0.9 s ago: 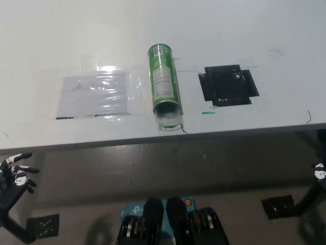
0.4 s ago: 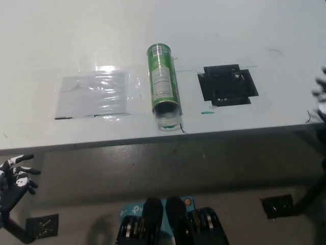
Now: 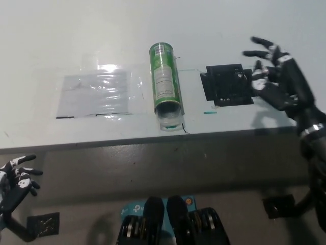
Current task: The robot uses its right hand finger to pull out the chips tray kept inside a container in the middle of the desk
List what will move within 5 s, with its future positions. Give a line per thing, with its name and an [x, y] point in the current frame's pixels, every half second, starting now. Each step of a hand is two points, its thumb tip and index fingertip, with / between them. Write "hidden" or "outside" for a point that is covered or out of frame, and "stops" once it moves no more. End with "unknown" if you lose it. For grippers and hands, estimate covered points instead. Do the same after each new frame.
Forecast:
clear plastic chips tray: [165, 89] [165, 89] [165, 89] [165, 89] [165, 89] [165, 91] [166, 100] [168, 115] [170, 128] [172, 128] [171, 124]
left robot hand: [21, 168]/[36, 157] [23, 168]/[37, 158] [20, 167]/[35, 155] [18, 162]/[32, 150] [14, 159]/[29, 145] [11, 157]/[27, 144] [11, 157]/[28, 146] [11, 157]/[28, 145] [11, 157]/[28, 146] [12, 158]/[28, 148] [12, 161]/[29, 150]
right robot hand: [258, 61]/[251, 38] [217, 57]/[204, 36] [191, 76]/[173, 65] [179, 103]/[163, 98] [176, 116]/[160, 108] [177, 128]/[160, 119] [180, 140]/[165, 128] [184, 160]/[169, 147] [191, 174]/[175, 160] [195, 165]/[175, 144] [195, 128]/[177, 103]

